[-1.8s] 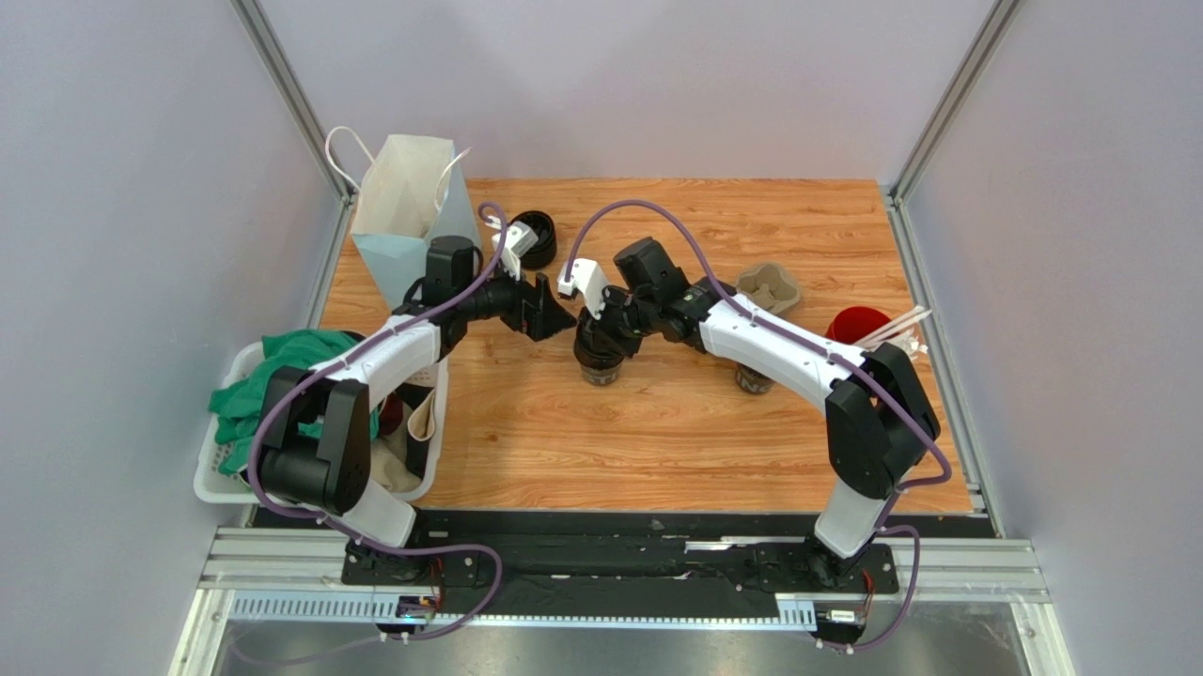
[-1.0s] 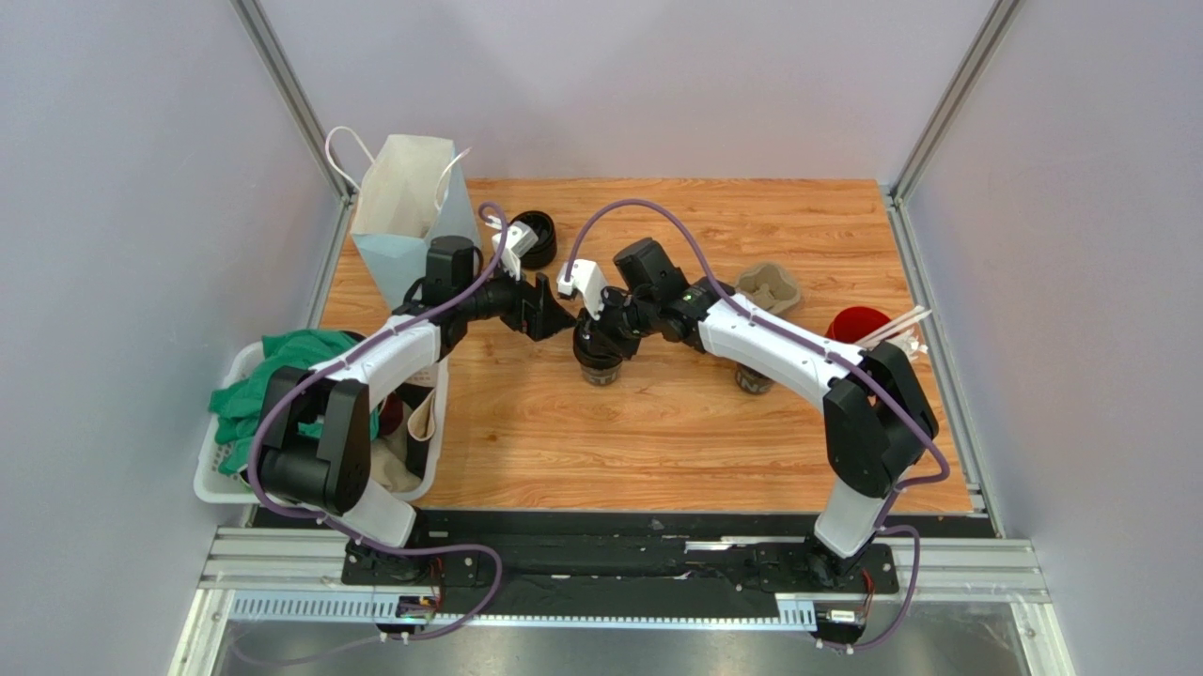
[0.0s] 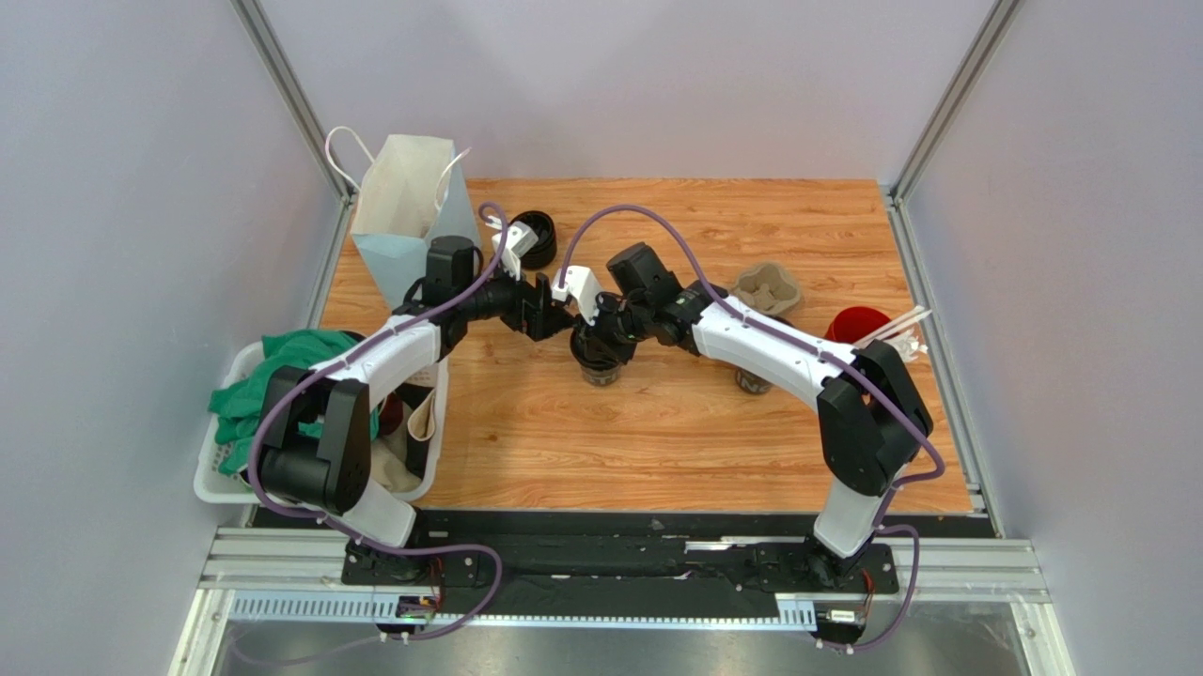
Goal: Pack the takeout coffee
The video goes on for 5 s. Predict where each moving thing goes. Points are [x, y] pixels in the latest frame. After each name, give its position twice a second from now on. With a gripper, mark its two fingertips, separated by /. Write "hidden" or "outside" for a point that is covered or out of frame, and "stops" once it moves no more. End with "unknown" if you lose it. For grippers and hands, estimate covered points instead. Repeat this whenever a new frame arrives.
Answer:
robot's left gripper: [548, 301]/[575, 320] [548, 301]/[575, 320] [548, 303]/[576, 321] [549, 304]/[576, 322] [549, 304]/[576, 323] [549, 305]/[576, 323] [549, 305]/[577, 323] [550, 307]/[577, 325] [554, 315]/[579, 332] [575, 314]/[598, 332] [576, 321]/[601, 338]
robot's right gripper: [589, 355]/[589, 354] [590, 356]/[590, 355] [591, 358]/[592, 357] [592, 356]/[592, 355] [590, 358]/[591, 357] [590, 361]/[590, 360] [591, 361]/[592, 357] [590, 364]/[596, 349] [592, 349]/[600, 327] [601, 341]/[611, 319] [611, 325]/[622, 303]

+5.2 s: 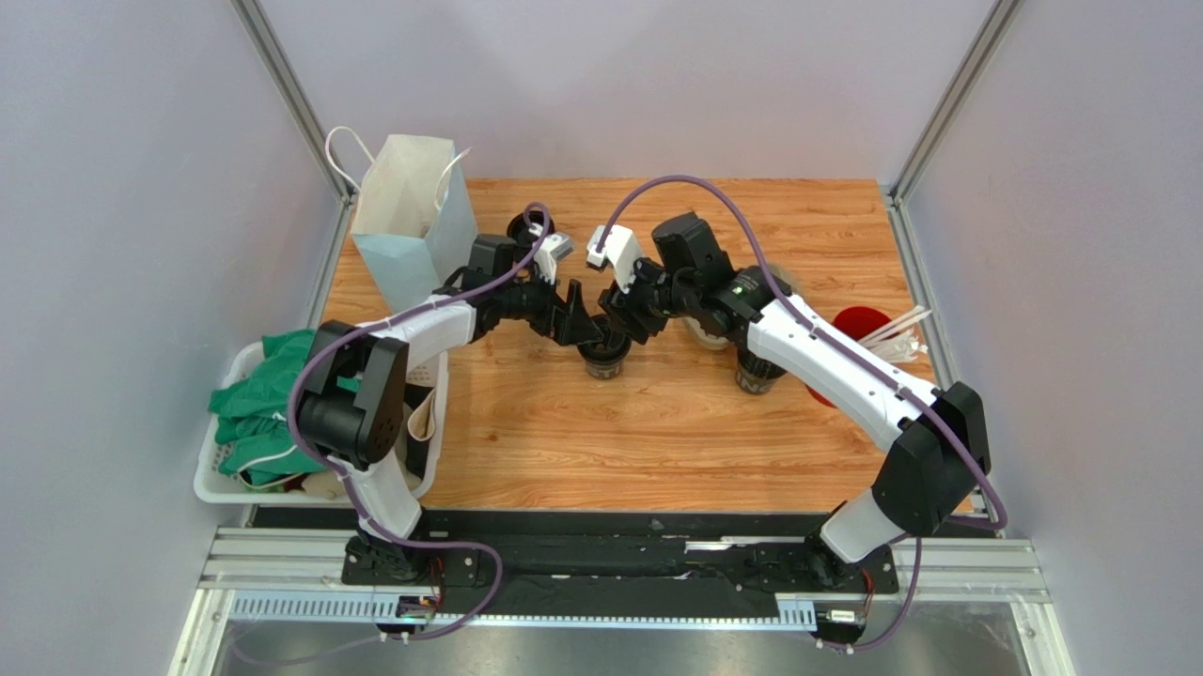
robot's left gripper: [578, 320]/[602, 336] [585, 314]/[607, 329] [591, 321]/[609, 334] [594, 322]/[609, 334] stops
robot's right gripper: [611, 325]/[622, 303] [612, 325]/[624, 302] [629, 316]/[642, 299] [628, 318]/[636, 313] [623, 314]/[630, 313] [616, 319]/[623, 317] [613, 320]/[621, 317] [615, 320]/[624, 315] [624, 315]/[638, 306] [618, 342]/[638, 335] [609, 340]/[629, 334]

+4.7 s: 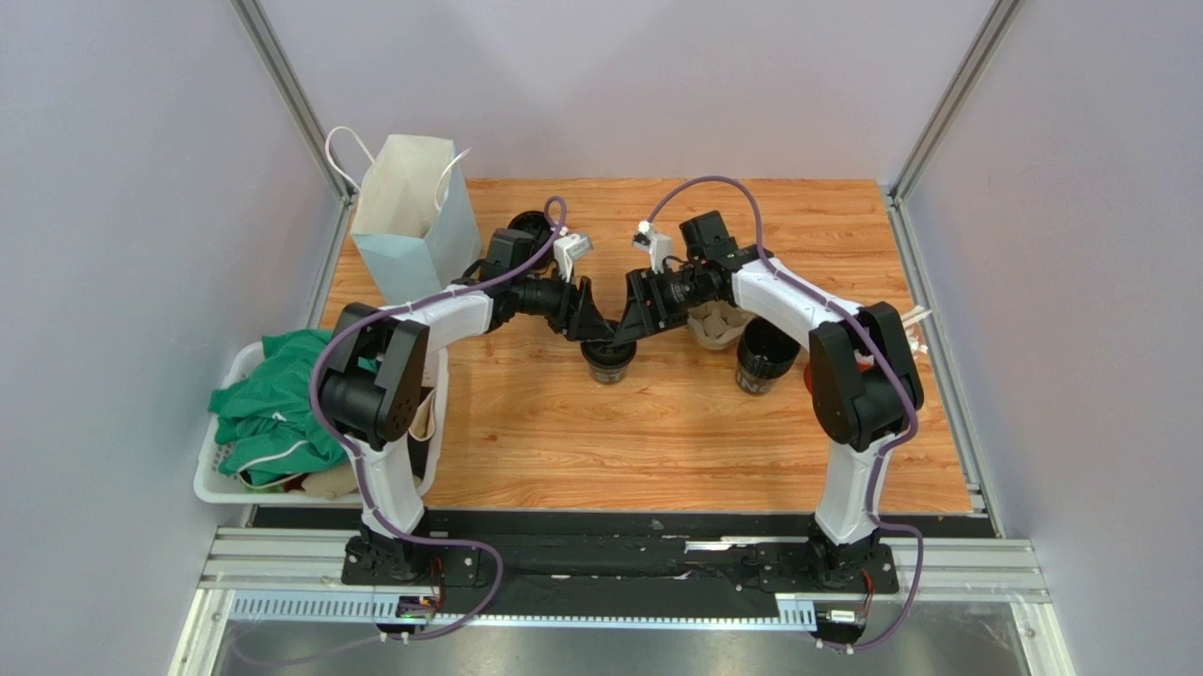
robot's left gripper: [602, 325]/[615, 337] [602, 325]/[615, 337] [600, 324]/[616, 338] [591, 318]/[610, 332] [574, 301]/[593, 316] [569, 319]/[586, 328] [574, 328]/[581, 332] stops

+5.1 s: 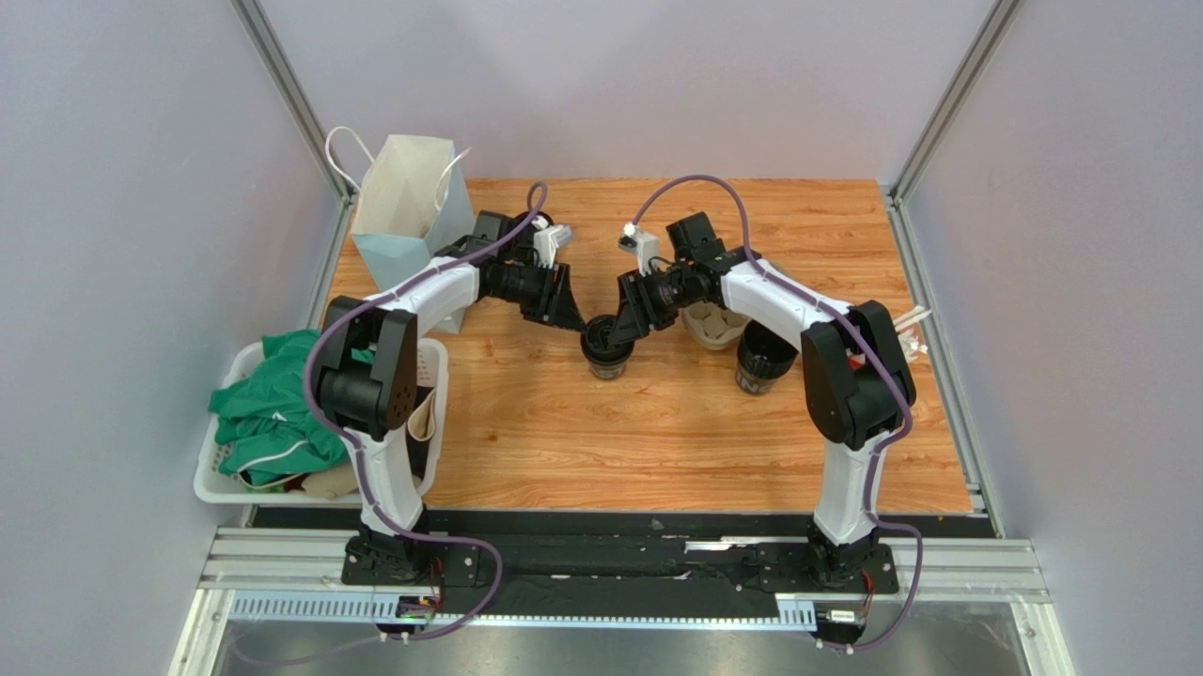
black lidded coffee cup: [607, 347] [607, 347] [603, 349] [600, 349] [600, 350] [599, 351] [590, 351] stops
robot's left gripper: [578, 328]/[587, 331] [572, 326]/[587, 331] [571, 303]/[590, 313] [577, 324]/[594, 333] [566, 313]/[582, 318] [563, 312]/[577, 317] [566, 317]/[580, 322] [563, 318]/[578, 324] stops
robot's right gripper: [611, 344]/[624, 337] [610, 344]/[623, 337] [604, 347]/[617, 339] [604, 346]/[617, 339] [605, 348]/[616, 339] [611, 354]/[618, 342] [622, 372]/[630, 361] [626, 375]/[638, 353] [611, 389]/[622, 356] [599, 373]/[612, 344] [598, 363]/[607, 346]

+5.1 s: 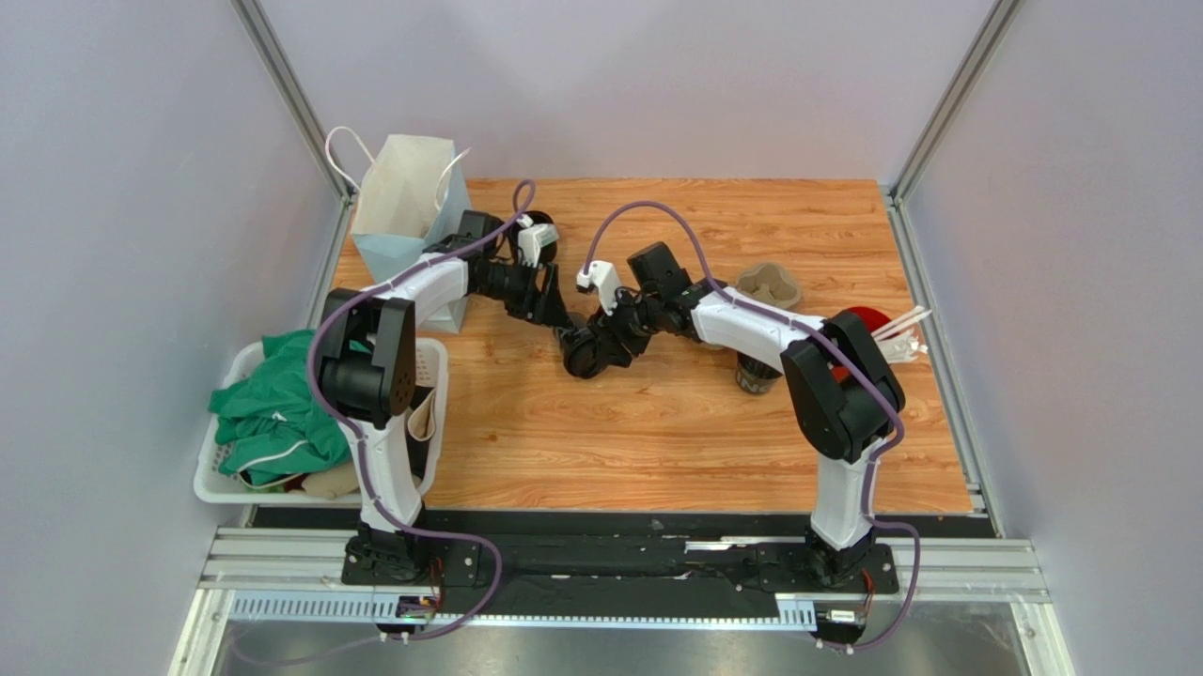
black lidded coffee cup: [583, 349] [585, 349] [589, 347] [595, 348] [619, 360] [620, 371] [622, 374] [627, 369] [631, 363] stops
robot's left gripper: [558, 321]/[575, 327] [560, 324]/[578, 331] [564, 324]/[581, 332] [559, 327]/[578, 335] [565, 351]/[584, 359] [568, 343]/[587, 351] [582, 317]/[600, 328] [598, 335]/[614, 346] stops
robot's right gripper: [597, 361]/[606, 344] [596, 361]/[608, 345] [600, 355]/[613, 340] [599, 344]/[614, 328] [582, 307]/[597, 289] [616, 318]/[634, 288] [640, 385]/[646, 345] [641, 387]/[645, 349] [651, 371]/[660, 335] [657, 375]/[669, 345] [663, 350]/[677, 324]

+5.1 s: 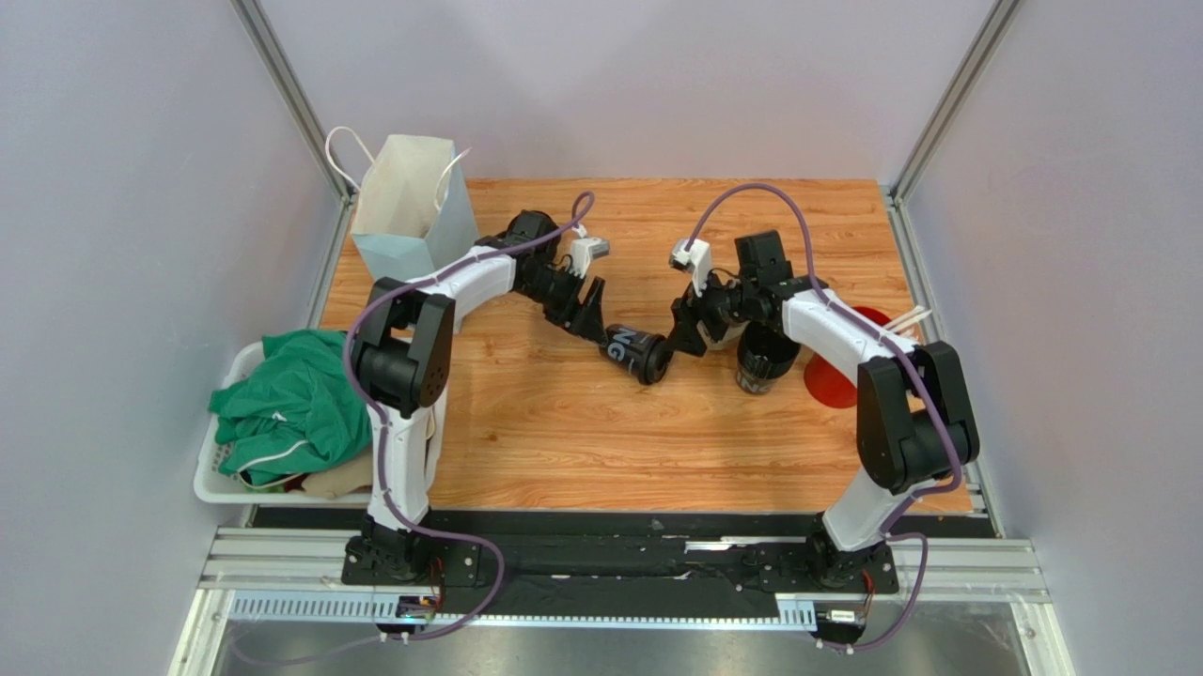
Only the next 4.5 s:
black lidded coffee cup: [635, 355] [634, 355] [632, 351] [632, 349] [628, 342] [623, 336] [623, 344] [649, 391] stops
robot's left gripper: [589, 332]/[606, 342] [583, 327]/[601, 335] [602, 315]/[619, 325] [599, 318]/[617, 327] [583, 315]/[603, 324] [577, 318]/[597, 327] [574, 319]/[594, 326] [563, 310]/[585, 315] [604, 307]/[622, 317] [628, 318]/[645, 331]
robot's right gripper: [664, 346]/[678, 320] [662, 351]/[672, 328] [657, 361]/[665, 341] [650, 351]/[660, 331] [633, 326]/[643, 306] [619, 318]/[629, 297] [605, 293]/[618, 271] [619, 323]/[632, 297] [674, 381]/[684, 344] [678, 406]/[685, 371]

